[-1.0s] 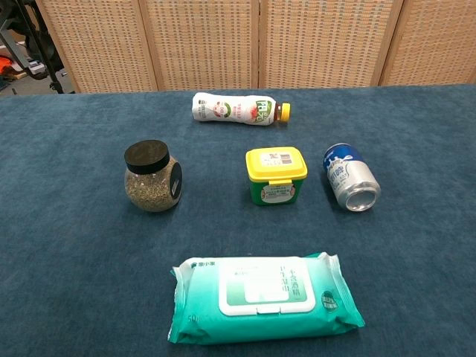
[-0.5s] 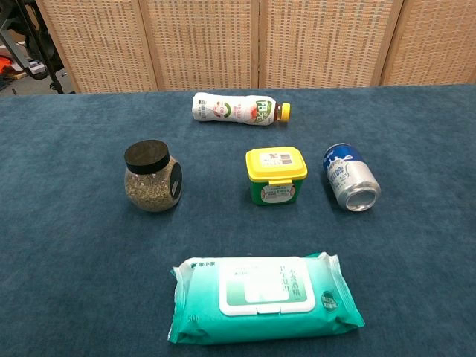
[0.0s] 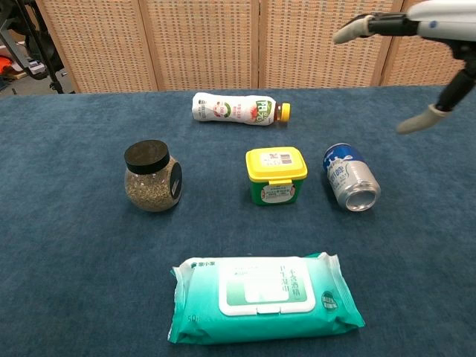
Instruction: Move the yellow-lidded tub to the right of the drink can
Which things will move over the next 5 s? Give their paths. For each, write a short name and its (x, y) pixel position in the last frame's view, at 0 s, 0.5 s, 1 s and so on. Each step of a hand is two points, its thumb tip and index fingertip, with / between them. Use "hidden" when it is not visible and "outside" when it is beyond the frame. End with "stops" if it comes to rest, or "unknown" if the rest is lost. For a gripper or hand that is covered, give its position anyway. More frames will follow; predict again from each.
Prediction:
green tub with yellow lid: (276, 176) (276, 176) (276, 176) (276, 176) (263, 145) (369, 104) (417, 147) (430, 171) (432, 176) (432, 176) (428, 163)
five-fingered robot hand: (399, 129)/(335, 40) (292, 159)/(229, 86) (294, 189)/(238, 127) (295, 200)/(248, 142) (267, 162)/(244, 113) (376, 120)/(350, 72) (432, 163)/(392, 114) (461, 187)/(406, 124) (474, 190)/(426, 123) (452, 187)/(417, 140) (436, 170)/(420, 141)

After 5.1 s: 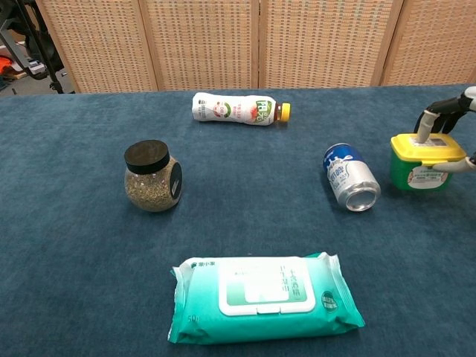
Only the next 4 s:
green tub with yellow lid: (427, 161) (451, 182) (450, 188) (450, 188) (450, 188) (450, 186) (452, 176) (467, 187) (475, 214)
five-fingered robot hand: (434, 167)/(421, 141) (468, 178)/(446, 154) (473, 185)/(433, 139) (475, 182)/(445, 117) (470, 210)/(425, 135) (451, 200)/(425, 154) (457, 185)/(429, 144) (475, 190)/(446, 157) (475, 216)/(455, 189)

